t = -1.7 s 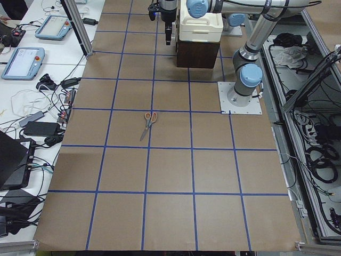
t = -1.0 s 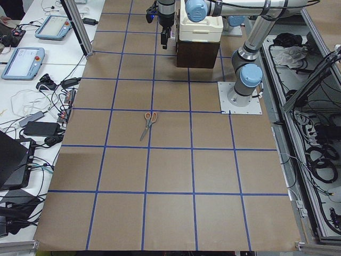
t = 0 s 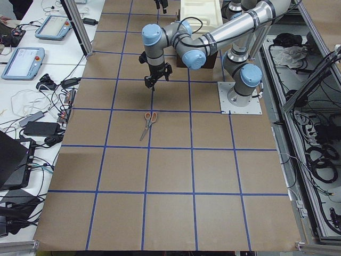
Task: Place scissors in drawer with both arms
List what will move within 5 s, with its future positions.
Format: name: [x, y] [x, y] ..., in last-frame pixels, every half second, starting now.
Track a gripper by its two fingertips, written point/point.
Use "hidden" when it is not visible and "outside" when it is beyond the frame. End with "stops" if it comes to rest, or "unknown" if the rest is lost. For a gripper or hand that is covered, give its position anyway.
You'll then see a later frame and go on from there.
orange-handled scissors: [149, 124] [149, 124] [149, 124] [149, 124] [149, 124] [149, 124] [149, 124] [149, 124] [146, 122] [143, 118] [142, 112]
wooden drawer with white handle: [189, 35] [189, 35] [189, 35] [189, 35] [189, 35] [189, 35] [186, 35] [180, 34] [175, 34] [169, 34] [165, 34]
robot's left gripper: [154, 91]/[167, 82] [148, 113]/[163, 109] [143, 120]/[158, 121] [143, 120]/[156, 123] [143, 123]/[156, 125] [144, 124]/[156, 126] [147, 125]/[154, 126] [147, 125]/[152, 126] [144, 124]/[150, 125] [141, 119]/[147, 121] [140, 115]/[146, 116]
robot's right gripper: [166, 15]/[159, 11] [167, 23]/[157, 23] [170, 28]/[159, 31] [173, 29]/[163, 33] [174, 29]/[164, 34] [175, 30]/[166, 35] [171, 31]/[164, 35] [165, 32]/[159, 34] [158, 32]/[152, 33] [155, 32]/[149, 33] [151, 32]/[146, 34]

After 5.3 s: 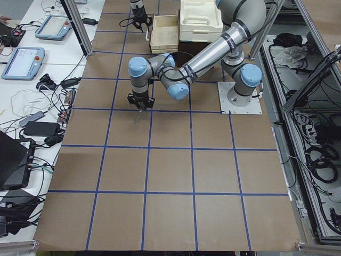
orange-handled scissors: [142, 107] [143, 93] [144, 80] [147, 65] [150, 49] [156, 39] [161, 34] [165, 33] [167, 33] stops
robot's left gripper: [139, 109]/[146, 111] [141, 98]/[147, 99] [142, 83]/[148, 84] [144, 70]/[150, 71] [147, 52]/[153, 52] [154, 40]/[160, 40] [159, 35]/[165, 35] [162, 35]/[168, 34] [165, 36]/[170, 35] [166, 37]/[171, 36] [166, 37]/[173, 36]
robot's right gripper: [150, 33]/[145, 34] [150, 32]/[144, 33] [150, 28]/[139, 29] [150, 14]/[137, 13] outside outside outside outside stops

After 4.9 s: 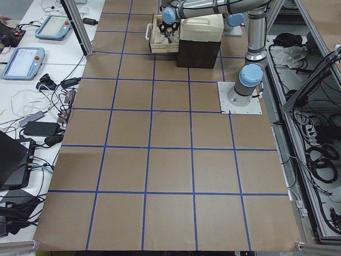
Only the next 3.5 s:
robot's left gripper: [166, 37]/[173, 36] [162, 33]/[173, 32] [152, 30]/[163, 29] [140, 32]/[152, 30] [141, 37]/[151, 30] [150, 41]/[155, 31] [159, 43]/[160, 33] [161, 44]/[161, 33]

